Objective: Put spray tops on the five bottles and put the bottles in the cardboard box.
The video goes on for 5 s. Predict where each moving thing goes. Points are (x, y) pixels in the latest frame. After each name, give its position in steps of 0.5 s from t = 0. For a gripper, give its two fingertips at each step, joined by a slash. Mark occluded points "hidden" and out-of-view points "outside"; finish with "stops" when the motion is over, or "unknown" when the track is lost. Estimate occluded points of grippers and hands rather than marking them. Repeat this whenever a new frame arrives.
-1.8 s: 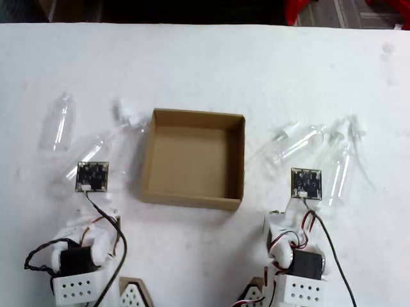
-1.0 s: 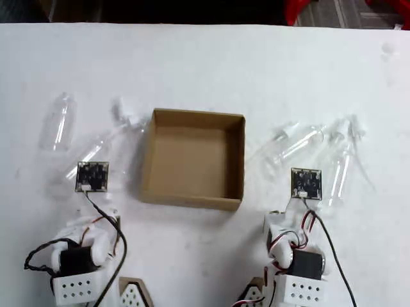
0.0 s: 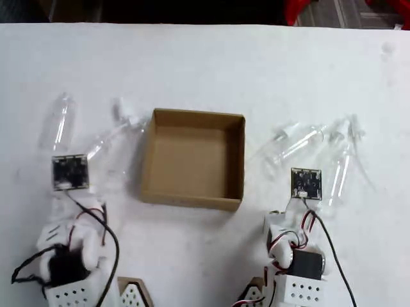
clear plastic bottle: (60, 124) (60, 124) (60, 124) (60, 124) (60, 124) (60, 124) hidden hidden hidden (106, 128) (125, 126)
left gripper: (76, 191)/(83, 190) (53, 150)/(65, 150) (39, 111)/(56, 111) (59, 83)/(77, 83) (60, 87)/(78, 85) (56, 95)/(78, 91) (57, 99)/(78, 97) (61, 101)/(75, 104) (64, 75)/(77, 75) (101, 73)/(116, 72) (128, 78)/(142, 78)

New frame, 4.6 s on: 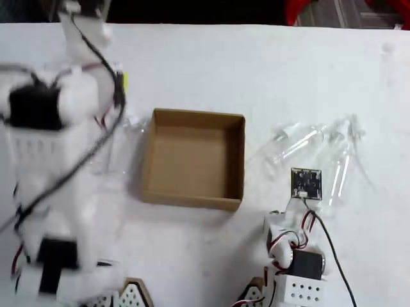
clear plastic bottle: (106, 128) (129, 126) (152, 124) (162, 124) (162, 123) (162, 128) stops
left gripper: (110, 74)/(126, 74) (133, 79)/(146, 79) (156, 84)/(167, 84) (165, 86)/(176, 87) (164, 85)/(174, 86) (162, 84)/(176, 85) (157, 78)/(174, 78) (130, 74)/(151, 72) (109, 95)/(130, 97) (92, 122)/(110, 129) (98, 145)/(117, 149)

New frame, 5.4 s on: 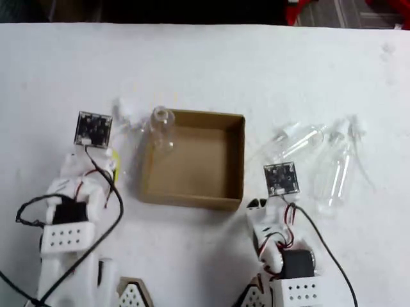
clear plastic bottle: hidden hidden hidden (81, 164) (81, 164) (81, 164) (82, 162) (82, 160) (78, 157) (87, 159) (101, 161)
left gripper: (95, 149)/(115, 152) (92, 145)/(113, 146) (94, 142)/(113, 149) (96, 139)/(112, 152) (101, 126)/(116, 138) (100, 128)/(118, 140) (101, 134)/(119, 147) (103, 135)/(113, 142) (99, 123)/(109, 129) (108, 120)/(120, 126) (120, 119)/(135, 125)
right gripper: (256, 200)/(263, 200) (264, 181)/(271, 178) (268, 181)/(274, 178) (272, 182)/(277, 177) stops

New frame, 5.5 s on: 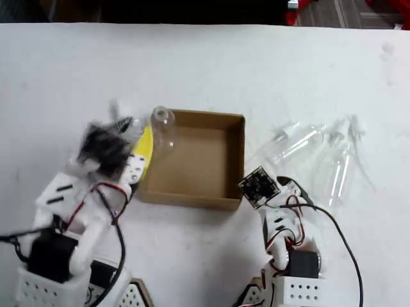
clear plastic bottle: (114, 163) (134, 166) (151, 169) (154, 170) (156, 171) stops
left gripper: (132, 118)/(149, 125) (143, 127)/(159, 132) (152, 138)/(168, 140) (152, 145)/(168, 148) (153, 150)/(171, 155) (148, 152)/(182, 161) (118, 148)/(156, 152) (95, 137)/(135, 137) (96, 131)/(133, 130) (103, 133)/(137, 135) (108, 136)/(140, 137)

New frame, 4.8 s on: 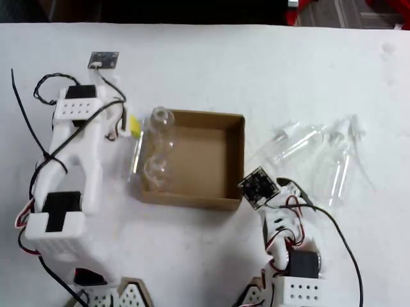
clear plastic bottle: (162, 129) (162, 129) (162, 129) (162, 129) (179, 132) (200, 137) stops
clear plastic bottle: (135, 153) (127, 148) (122, 147) (120, 148) (124, 152) (123, 151) (122, 150) (121, 153) stops
left gripper: (106, 134)/(139, 136) (111, 138)/(142, 139) (106, 136)/(139, 137) (97, 114)/(136, 113) (118, 118)/(152, 124) (113, 113)/(147, 120) (111, 105)/(144, 112) (157, 102)/(178, 121) (207, 119)/(209, 149) (222, 128)/(222, 159) (222, 131)/(223, 163)
right gripper: (272, 183)/(277, 179) (272, 183)/(277, 179) (272, 183)/(277, 179) (272, 183)/(277, 179) (272, 183)/(277, 179) (272, 183)/(277, 179) (272, 183)/(277, 179) (272, 183)/(278, 179) (277, 182)/(283, 178) (284, 180)/(290, 176) (284, 180)/(290, 176)

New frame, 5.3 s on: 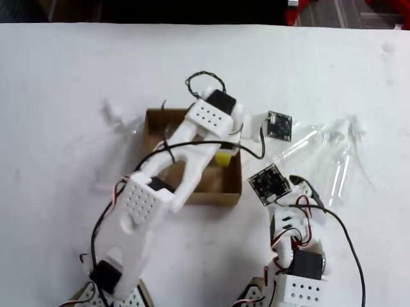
clear plastic bottle: (197, 136) (197, 136) (199, 136) (197, 126) hidden hidden hidden hidden (150, 107) (155, 112) (159, 115)
left gripper: (222, 133)/(223, 165) (224, 134)/(222, 161) (225, 139)/(222, 153) (227, 126)/(226, 138) (226, 109)/(230, 119) (223, 76)/(233, 85) (207, 59)/(220, 66) (182, 56)/(197, 61) (165, 53)/(181, 57) (165, 64)/(180, 67) (166, 72)/(180, 75)

